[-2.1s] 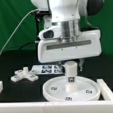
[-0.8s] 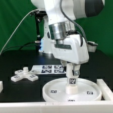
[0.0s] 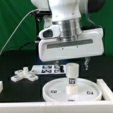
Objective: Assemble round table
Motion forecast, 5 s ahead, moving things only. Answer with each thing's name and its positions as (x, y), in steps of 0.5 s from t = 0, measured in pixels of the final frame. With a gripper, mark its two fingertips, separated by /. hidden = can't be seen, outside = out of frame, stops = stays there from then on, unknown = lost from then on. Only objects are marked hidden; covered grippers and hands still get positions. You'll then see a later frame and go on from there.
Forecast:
white cylindrical table leg: (72, 76) (72, 75) (72, 75) (71, 76) (70, 76) (72, 76) (72, 76) (73, 76) (72, 76) (71, 76) (71, 77)
gripper: (64, 71)/(83, 69) (64, 74)/(82, 70) (66, 73)/(78, 72) (66, 73)/(77, 74) (67, 73)/(75, 74) (64, 72)/(82, 72) (63, 73)/(83, 70) (66, 75)/(81, 72) (67, 74)/(79, 73) (65, 74)/(76, 75) (67, 73)/(73, 75)

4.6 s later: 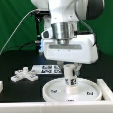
gripper: (65, 74)/(75, 75) (68, 73)/(73, 75) (66, 71)/(83, 72) (65, 72)/(84, 70) (65, 74)/(81, 70) (66, 75)/(77, 71) (67, 75)/(78, 72) (66, 74)/(78, 74) (65, 73)/(76, 74) (68, 72)/(75, 75) (71, 72)/(73, 75)

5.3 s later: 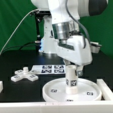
gripper: (70, 71)/(78, 75) (69, 70)/(83, 73) (64, 71)/(83, 71) (65, 74)/(83, 72) (66, 75)/(82, 72) (68, 74)/(79, 73) (66, 74)/(78, 74) (65, 73)/(76, 75) (69, 72)/(72, 75) (70, 72)/(70, 76) (75, 72)/(69, 76)

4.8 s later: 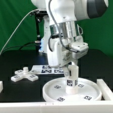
gripper: (73, 72)/(69, 76) (74, 72)/(69, 76) (73, 71)/(75, 75) (65, 73)/(79, 75) (67, 74)/(79, 75) (69, 73)/(76, 75) (69, 73)/(75, 76) (68, 72)/(77, 76) (59, 59)/(72, 60) (56, 58)/(71, 58) (42, 65)/(59, 64)

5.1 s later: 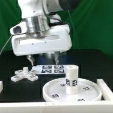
white cross-shaped table base: (25, 75) (25, 75) (25, 75) (25, 75) (25, 75) (25, 75) (25, 75) (25, 75) (25, 75) (25, 75) (26, 71)
gripper: (39, 66)/(56, 64) (34, 67)/(52, 64) (14, 69)/(31, 68) (16, 70)/(33, 68) (17, 68)/(33, 66) (18, 68)/(33, 67) (18, 68)/(33, 68) (19, 69)/(33, 70) (18, 71)/(33, 72) (23, 71)/(28, 71) (23, 69)/(28, 69)

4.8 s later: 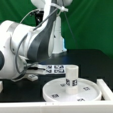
white cross-shaped table base: (25, 75) (27, 65) (26, 64) (23, 58) (20, 62) (12, 60) (13, 65) (13, 67) (22, 67) (20, 67) (23, 69)
gripper: (23, 71)/(28, 71) (25, 61)/(30, 61) (24, 60)/(29, 60) (20, 55)/(26, 54) (19, 60)/(25, 59) (11, 60)/(17, 60) (13, 65)/(20, 66) (13, 66)/(19, 67) (20, 65)/(26, 66) (18, 66)/(24, 66) (32, 64)/(38, 64)

